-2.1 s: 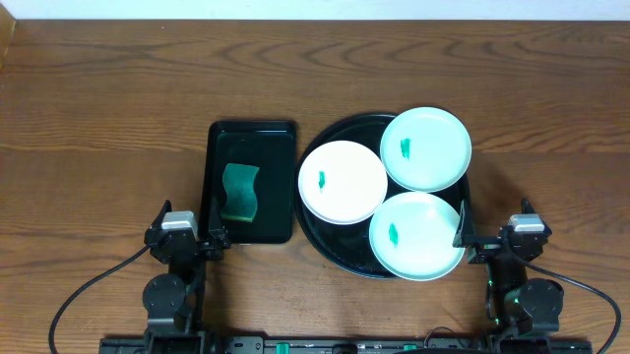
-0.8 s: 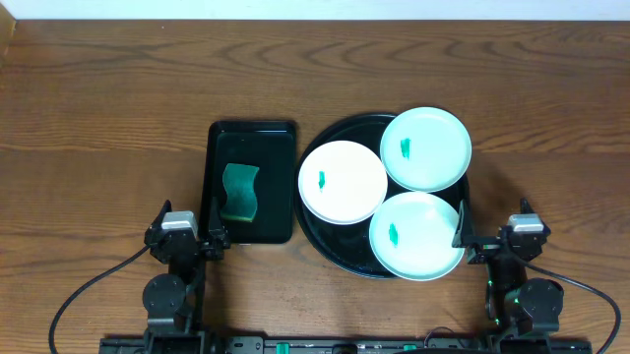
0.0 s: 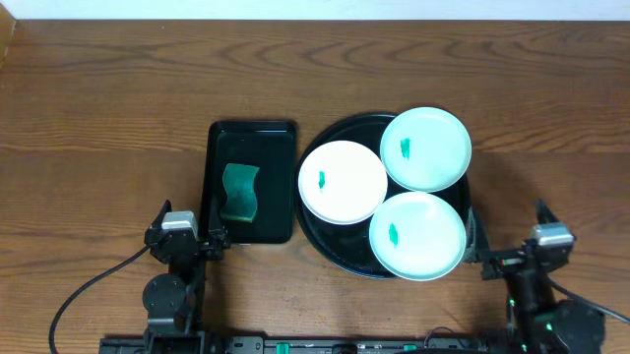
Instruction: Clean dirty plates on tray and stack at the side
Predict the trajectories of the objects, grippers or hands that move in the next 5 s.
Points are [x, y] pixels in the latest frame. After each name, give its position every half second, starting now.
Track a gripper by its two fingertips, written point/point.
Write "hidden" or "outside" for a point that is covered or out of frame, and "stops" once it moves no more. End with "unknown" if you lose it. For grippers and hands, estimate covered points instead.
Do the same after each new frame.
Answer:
robot's right gripper: [473, 209]/[534, 202] [486, 203]/[554, 191] [486, 190]/[553, 178] [466, 172]/[501, 169] [460, 173]/[467, 174] [421, 180]/[436, 181] [394, 186]/[409, 187] [381, 180]/[394, 180] [378, 191]/[387, 191] [376, 188]/[386, 188] [381, 186]/[389, 186]

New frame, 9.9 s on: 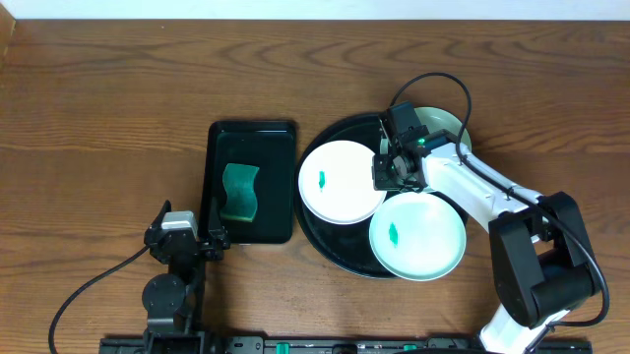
robot's left gripper: [170, 203]/[213, 200] [170, 203]/[213, 200] [183, 203]/[224, 202] [156, 200]/[203, 198] [160, 192]/[209, 183] [178, 194]/[231, 182] [206, 184]/[212, 183] [200, 166]/[239, 156] [214, 177]/[239, 171] stops

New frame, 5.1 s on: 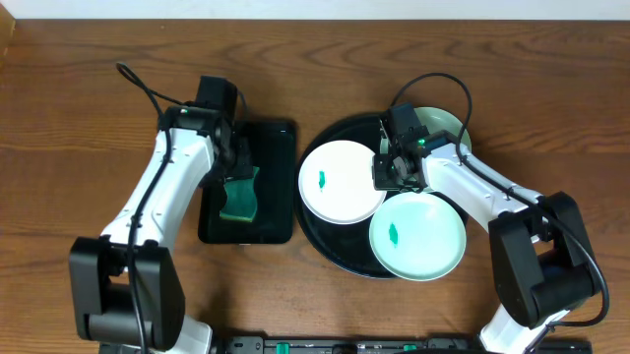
green sponge: [240, 193] [240, 193] [240, 193] [240, 193] [240, 193] [240, 193] [237, 188] [231, 166] stops
robot's left gripper: [218, 176]/[242, 172] [222, 184]/[246, 180] [224, 185]/[248, 181] [226, 187]/[249, 183] [227, 191]/[250, 187] [232, 194]/[246, 192] [237, 192]/[240, 191] [224, 160]/[228, 159] stops

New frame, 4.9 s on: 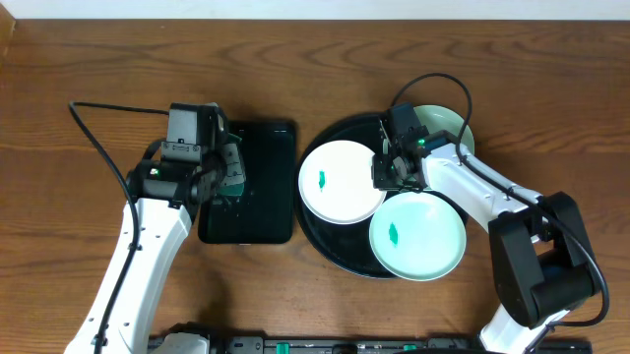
green sponge: [227, 164] [227, 164] [227, 164] [226, 163] [259, 149] [296, 161] [318, 170] [322, 175] stops
robot's left gripper: [223, 160]/[226, 160] [223, 160]/[226, 160] [223, 160]/[226, 160] [223, 157]/[226, 157] [259, 144]/[263, 144] [295, 159]/[298, 159] [316, 164]/[319, 164] [318, 167]/[321, 167] stops

